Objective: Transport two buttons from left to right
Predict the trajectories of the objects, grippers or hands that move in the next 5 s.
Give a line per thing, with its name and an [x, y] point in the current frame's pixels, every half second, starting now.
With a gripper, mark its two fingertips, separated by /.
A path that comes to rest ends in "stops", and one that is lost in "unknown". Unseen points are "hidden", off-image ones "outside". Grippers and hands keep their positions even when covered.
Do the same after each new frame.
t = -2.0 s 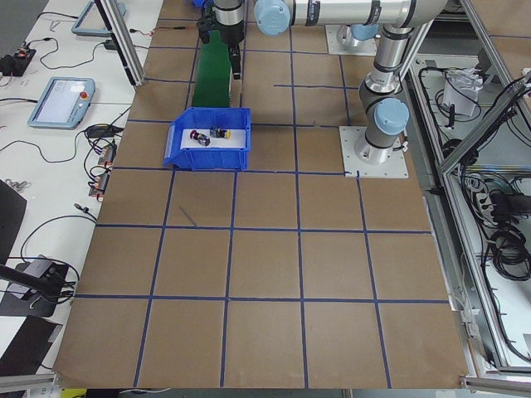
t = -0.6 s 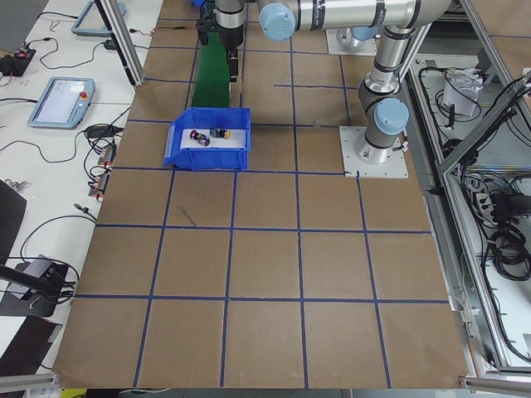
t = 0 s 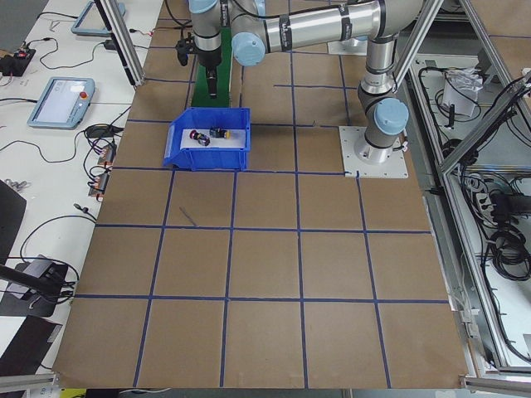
red push button: [200, 138] [200, 138] [200, 138] [200, 138] [200, 138] [200, 138] [200, 138] [200, 138] [199, 138] [196, 135] [196, 120]
robot's left gripper: [213, 99]/[212, 81] [204, 113]/[204, 94] [198, 125]/[201, 106] [197, 133]/[201, 114] [197, 141]/[201, 123] [195, 143]/[200, 125] [197, 146]/[202, 128] [200, 149]/[204, 131] [200, 149]/[204, 134] [198, 143]/[199, 137] [200, 122]/[202, 116]

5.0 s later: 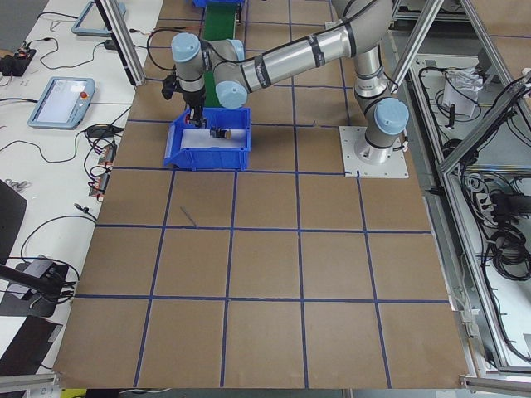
red push button: [196, 121] [202, 94] [201, 89] [199, 87] [199, 91] [200, 94] [200, 93] [200, 91] [201, 89] hidden hidden
robot's left gripper: [199, 124]/[201, 117] [206, 99]/[206, 93] [202, 90]/[203, 85] [200, 91]/[201, 86] [201, 93]/[201, 86] [196, 95]/[197, 81] [184, 110]/[189, 94] [182, 121]/[191, 105] [192, 126]/[199, 112] [198, 128]/[202, 119] [204, 128]/[208, 119]

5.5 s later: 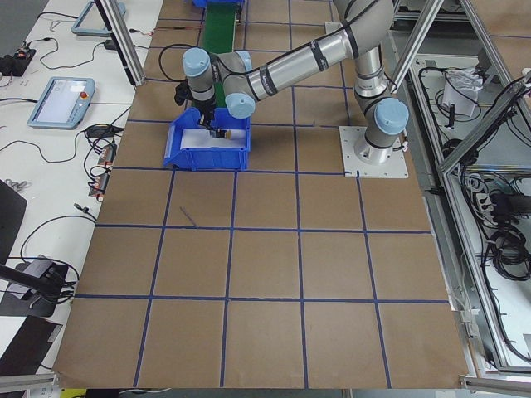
robot's right gripper: outside outside outside [233, 10]/outside [221, 26]/[221, 16] [214, 43]/[215, 32] [213, 53]/[215, 40] [211, 61]/[212, 48] [212, 64]/[213, 51] [211, 66]/[211, 54] [211, 67]/[210, 56]

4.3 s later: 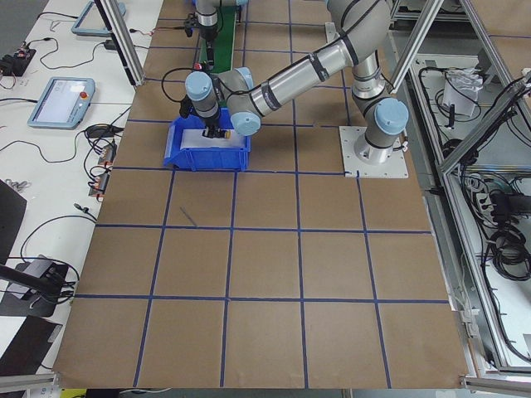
robot's right gripper: [211, 66]/[212, 53] [211, 67]/[210, 55] [211, 66]/[211, 59] [210, 55]/[209, 51] [213, 19]/[212, 15] outside outside outside outside outside outside

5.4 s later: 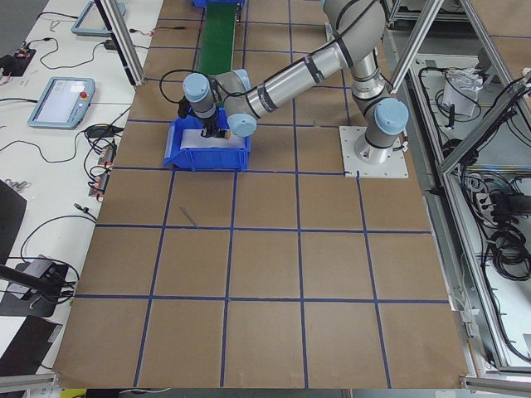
yellow push button: [220, 133] [220, 133] [220, 133] [220, 134] [219, 136] [218, 138] [215, 142] [212, 146] stops
robot's left gripper: [213, 134]/[215, 129] [210, 136]/[212, 131] [209, 134]/[211, 129] [210, 134]/[212, 129] [209, 138]/[211, 132] [207, 147]/[209, 142] [206, 150]/[208, 144] [206, 142]/[208, 136] [205, 143]/[208, 130] [204, 154]/[207, 139] [204, 154]/[207, 140]
robot's right gripper: outside outside outside outside outside outside outside outside outside [227, 1]/outside [228, 3]/outside

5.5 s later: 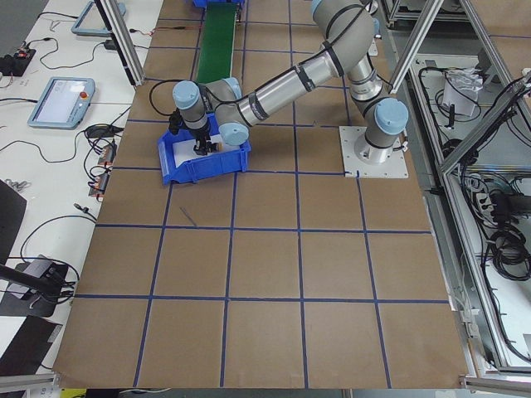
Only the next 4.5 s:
yellow push button: [212, 147] [209, 146] [205, 144] [198, 140] [191, 137] [191, 131] [192, 126] [192, 120] [198, 101] [204, 80]
robot's left gripper: [205, 154]/[208, 140] [206, 151]/[208, 143] [200, 147]/[202, 140] [190, 144]/[192, 136] [184, 140]/[186, 132] [184, 139]/[186, 131] [183, 134]/[186, 127] [184, 125]/[187, 117] [191, 100]/[193, 93] [198, 81]/[199, 75]

